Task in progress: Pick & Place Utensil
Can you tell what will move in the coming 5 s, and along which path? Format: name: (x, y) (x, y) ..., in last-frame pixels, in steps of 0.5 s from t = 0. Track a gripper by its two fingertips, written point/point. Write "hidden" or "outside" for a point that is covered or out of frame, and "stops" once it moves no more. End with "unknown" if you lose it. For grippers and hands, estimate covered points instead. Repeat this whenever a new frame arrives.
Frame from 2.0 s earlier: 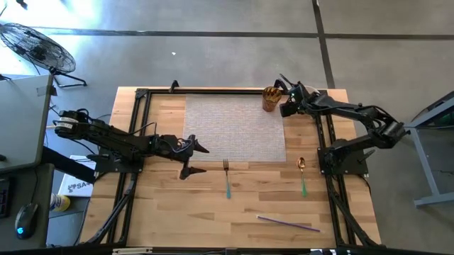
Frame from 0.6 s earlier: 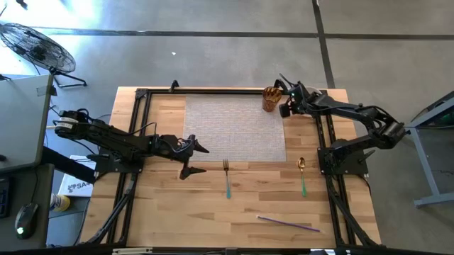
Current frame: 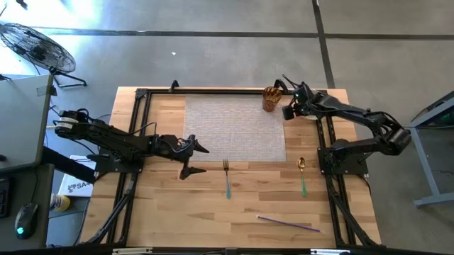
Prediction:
white bowl: (311, 106) (312, 113) (300, 120) (277, 125) (244, 122) (233, 117) stops
robot's right gripper: (297, 109)/(297, 109) (298, 117)/(298, 117) (283, 127)/(284, 127) (265, 136)/(265, 136) (234, 136)/(234, 135) (227, 131)/(227, 131) (224, 131)/(224, 131) (226, 132)/(227, 131) (227, 131)/(228, 129) (226, 131)/(229, 126) (238, 144)/(241, 137)

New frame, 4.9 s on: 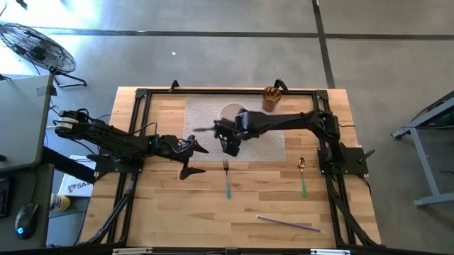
gold spoon with green handle: (302, 176) (302, 176) (302, 176) (302, 176) (302, 176) (301, 177) (298, 178) (284, 171) (260, 150) (236, 127) (238, 124)
robot's right gripper: (232, 137)/(236, 130) (256, 174)/(258, 166) (284, 175)/(288, 169) (299, 173)/(305, 171) (298, 174)/(302, 173) (298, 174)/(298, 174) (298, 176)/(298, 176) (282, 170)/(282, 170) (256, 147)/(256, 147) (233, 121)/(233, 121) (235, 119)/(236, 119)

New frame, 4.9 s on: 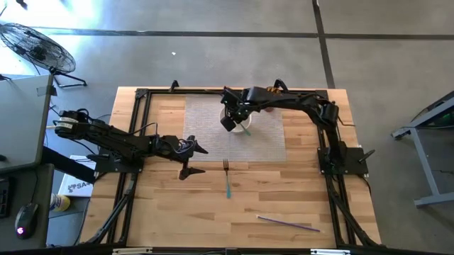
robot's right gripper: (235, 119)/(235, 119) (233, 117)/(234, 117) (232, 118)/(233, 118) (233, 114)/(234, 113) (230, 117)/(231, 116) (222, 158)/(222, 158) (221, 177)/(223, 173) (223, 175)/(227, 170) (226, 178)/(230, 174) (229, 179)/(229, 179) (229, 184)/(229, 182)

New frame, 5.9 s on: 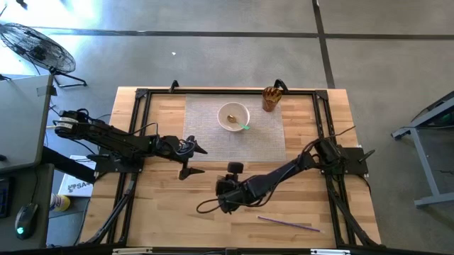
gold fork with blue handle: hidden (236, 185) (236, 184) (236, 183) (236, 183) (236, 181) (233, 167) (238, 144) (242, 121) (240, 116) (238, 118)
robot's right gripper: (222, 183)/(222, 179) (221, 186)/(222, 182) (228, 181)/(229, 177) (228, 182)/(229, 178) (230, 181)/(231, 178) (231, 179)/(231, 179) (228, 164)/(228, 164) (229, 129)/(230, 129) (238, 117)/(238, 117) (233, 116)/(233, 116) (233, 117)/(233, 117)

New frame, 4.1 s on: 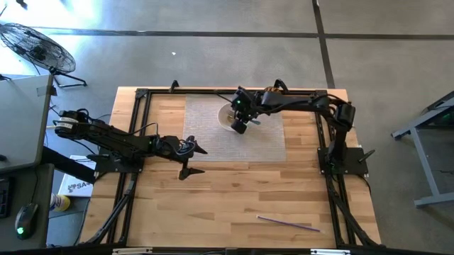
robot's right gripper: (238, 117)/(238, 117) (233, 116)/(233, 116) (232, 117)/(233, 116) (229, 116)/(231, 113) (230, 149)/(231, 147) (241, 187)/(241, 186) (259, 222)/(262, 215) (272, 226)/(275, 219) (273, 223)/(276, 215) (272, 219)/(273, 217) (265, 207)/(265, 207)

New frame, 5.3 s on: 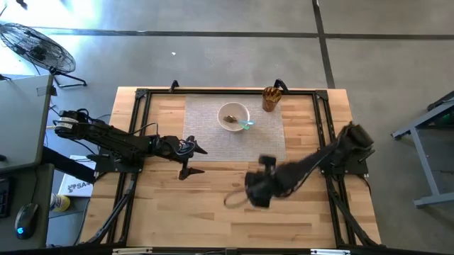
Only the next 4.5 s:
robot's right gripper: (256, 182)/(256, 182) (259, 110)/(259, 110) (273, 71)/(273, 71) (278, 81)/(279, 80) (277, 78)/(283, 74) (280, 77)/(286, 71) (265, 116)/(269, 108) (262, 153)/(263, 144) (272, 165)/(271, 156) (279, 163)/(277, 154)

